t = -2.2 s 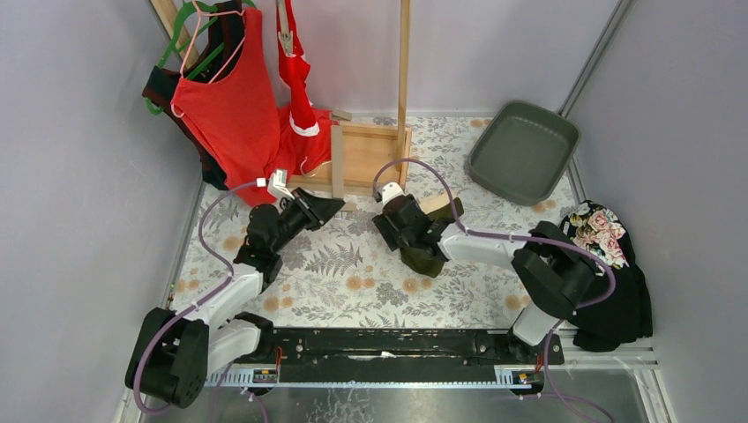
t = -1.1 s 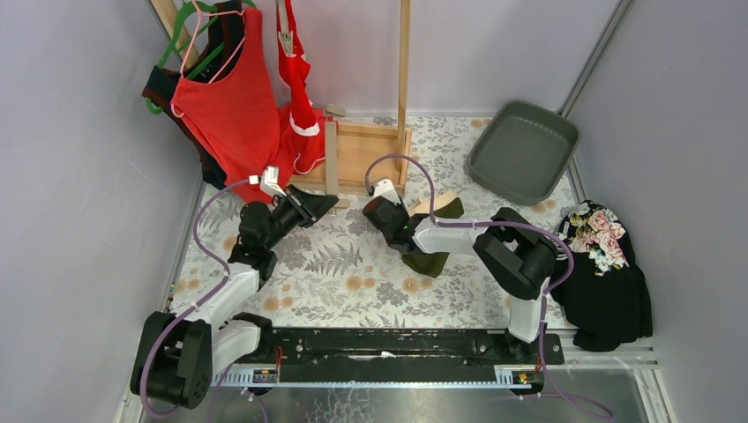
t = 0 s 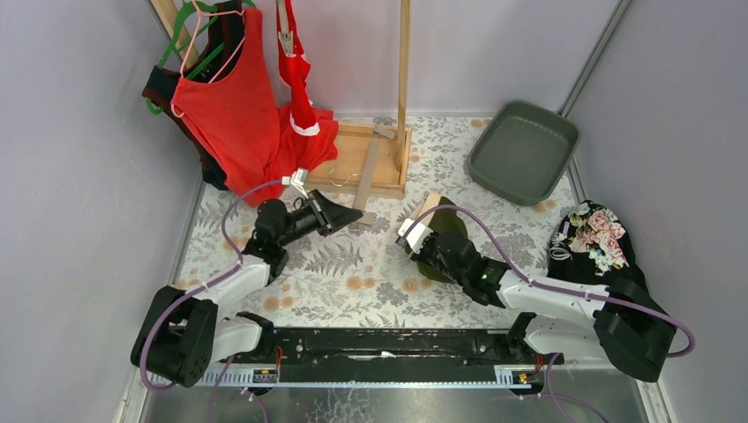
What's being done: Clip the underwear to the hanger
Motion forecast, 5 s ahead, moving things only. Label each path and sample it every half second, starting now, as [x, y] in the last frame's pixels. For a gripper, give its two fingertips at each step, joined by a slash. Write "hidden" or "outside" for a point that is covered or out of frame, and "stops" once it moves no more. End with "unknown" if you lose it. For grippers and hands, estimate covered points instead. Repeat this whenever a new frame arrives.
wooden clip hanger: [368, 174] [369, 177] [370, 180] [372, 188] [374, 192] [375, 191] [374, 193] stops
olive green underwear with beige waistband: [439, 237] [433, 236] [427, 235] stops
robot's left gripper: [362, 214]/[363, 213] [366, 211]/[367, 210] [372, 203]/[374, 201] [373, 214]/[375, 212] stops
robot's right gripper: [416, 235]/[416, 235] [398, 220]/[398, 220] [397, 221]/[397, 221] [393, 212]/[393, 212] stops

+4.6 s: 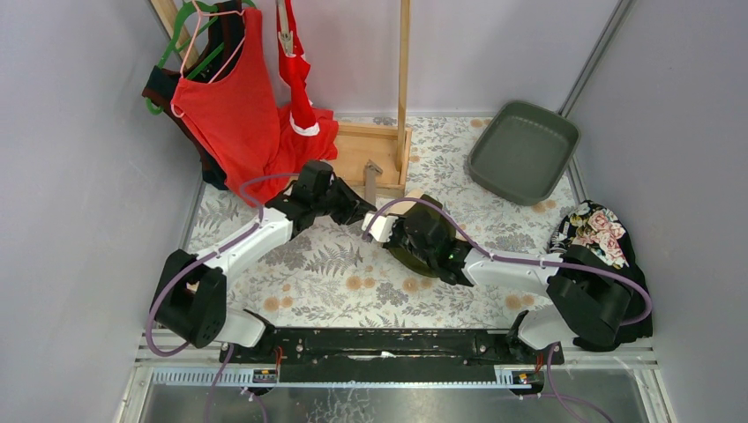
robot's left gripper: [373, 213]/[375, 210] [375, 214]/[377, 211] [376, 212]/[377, 210] [376, 212]/[378, 209] [377, 209]/[379, 207] [380, 212]/[382, 210] [382, 214]/[384, 212] [383, 208]/[385, 205] [384, 208]/[386, 205] [382, 219]/[396, 204] [366, 221]/[380, 205]
robot's right gripper: [391, 216]/[391, 216] [390, 217]/[390, 217] [390, 218]/[390, 218] [390, 218]/[390, 218] [388, 219]/[388, 219] [391, 220]/[391, 220] [394, 222]/[394, 222] [389, 214]/[389, 214] [388, 214]/[388, 214] [389, 211]/[389, 211] [381, 238]/[384, 231]

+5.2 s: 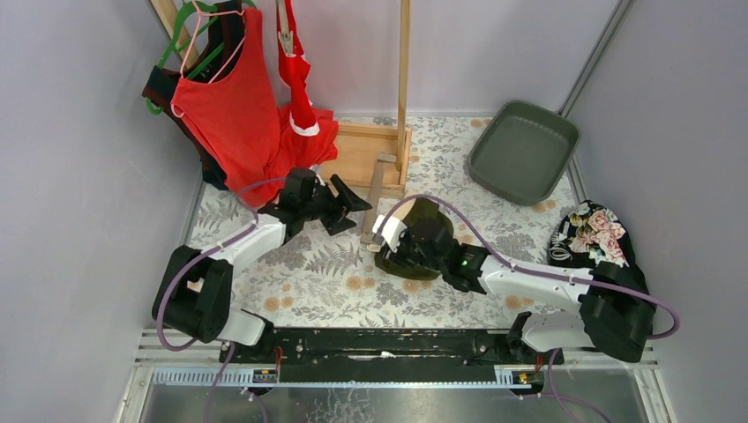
olive green underwear with beige waistband: [415, 238] [415, 238] [415, 238] [415, 238] [425, 237] [425, 237] [425, 237] [426, 237] [430, 227] [439, 199] [435, 192]
robot's left gripper: [358, 222]/[371, 207] [345, 209]/[361, 194] [351, 196]/[365, 182] [348, 193]/[358, 181] [348, 190]/[355, 179] [343, 185]/[351, 176] [342, 192]/[351, 181] [342, 193]/[351, 182] [347, 201]/[355, 190] [354, 207]/[364, 197] [357, 210]/[367, 200]
robot's right gripper: [386, 249]/[393, 235] [408, 184]/[427, 177] [377, 189]/[393, 184] [369, 179]/[380, 177] [366, 181]/[374, 181] [401, 172]/[419, 172] [422, 195]/[441, 193] [426, 199]/[426, 199] [428, 191]/[428, 191] [419, 163]/[419, 163] [411, 162]/[421, 156]

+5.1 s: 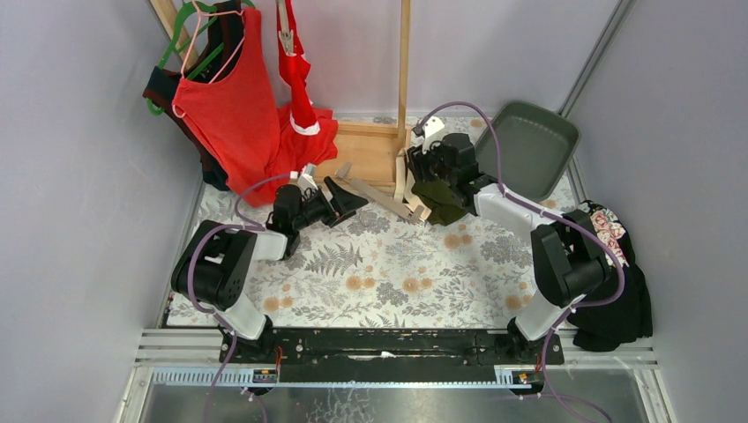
wooden clip hanger: [381, 196] [377, 199] [373, 202] [367, 215] [367, 215] [370, 218] [372, 227] [374, 237] [377, 246] [379, 248] [381, 251]
olive green underwear with beige waistband: [434, 190] [433, 191] [432, 192] [429, 193] [428, 193] [423, 195] [423, 209] [423, 223] [423, 235] [426, 240] [429, 244]
robot's left gripper: [357, 210]/[367, 200] [350, 206]/[361, 194] [341, 204]/[354, 191] [337, 203]/[350, 190] [339, 191]/[351, 178] [351, 181]/[365, 169] [357, 178]/[373, 167] [372, 184]/[391, 174] [387, 210]/[404, 201] [391, 221]/[409, 212] [392, 219]/[410, 210]
robot's right gripper: [408, 164]/[422, 155] [387, 195]/[402, 184] [381, 213]/[397, 204] [364, 230]/[378, 221] [376, 210]/[395, 202] [404, 215]/[424, 212] [410, 229]/[415, 229] [418, 258]/[418, 258] [423, 261]/[423, 261] [426, 267]/[426, 267] [427, 270]/[427, 270]

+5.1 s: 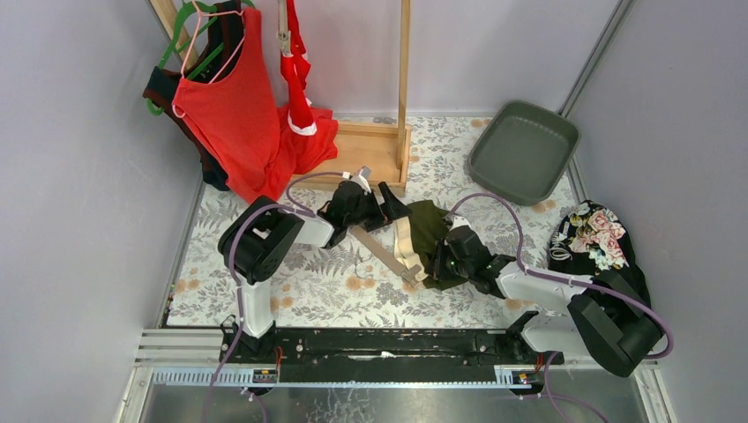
wooden clip hanger: [381, 251] [381, 252] [381, 252] [381, 252] [381, 253] [382, 256] [385, 257] [393, 247] [397, 245] stops
olive green underwear with beige waistband: [429, 244] [430, 245] [430, 245] [430, 245] [430, 246] [431, 250] [432, 253] [437, 251] [441, 247] stops
robot's left gripper: [392, 219]/[410, 210] [396, 218]/[413, 209] [399, 217]/[416, 207] [401, 213]/[418, 203] [406, 212]/[421, 203] [415, 208]/[425, 198] [421, 198]/[431, 188] [421, 190]/[435, 183] [416, 191]/[432, 185] stops
robot's right gripper: [427, 270]/[427, 270] [427, 272]/[427, 272] [427, 272]/[427, 272] [427, 272]/[427, 272] [427, 272]/[427, 272] [424, 275]/[424, 275] [423, 284]/[423, 284] [426, 287]/[426, 287] [427, 292]/[439, 292] [425, 272]/[440, 268] [402, 261]/[419, 252]

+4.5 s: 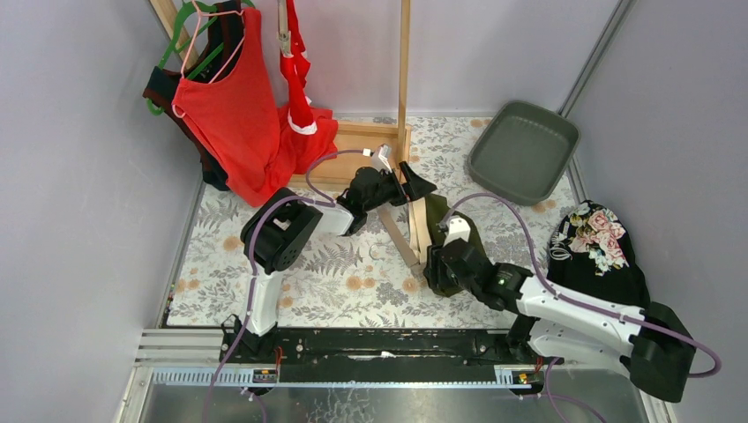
wooden clip hanger: [400, 243] [398, 243] [396, 242] [386, 265] [383, 284] [387, 284] [391, 282] [386, 283] [382, 285] [377, 286] [373, 287]
olive green underwear with beige waistband: [445, 244] [446, 244] [446, 243] [449, 239] [449, 233] [439, 230] [424, 230] [412, 229] [402, 229] [395, 229] [388, 228]
robot's left gripper: [415, 189]/[431, 183] [413, 189]/[430, 184] [412, 189]/[430, 184] [413, 188]/[431, 184] [410, 191]/[428, 188] [394, 194]/[414, 190] [370, 217]/[393, 210] [351, 235]/[375, 227] [343, 238]/[370, 229] [330, 230]/[359, 219] [360, 226]/[384, 221]
robot's right gripper: [424, 272]/[440, 268] [402, 261]/[419, 251] [399, 260]/[412, 252] [413, 272]/[417, 270] [416, 277]/[430, 270] [416, 235]/[436, 227] [431, 232]/[451, 227] [417, 236]/[434, 229] [408, 239]/[425, 231] stops

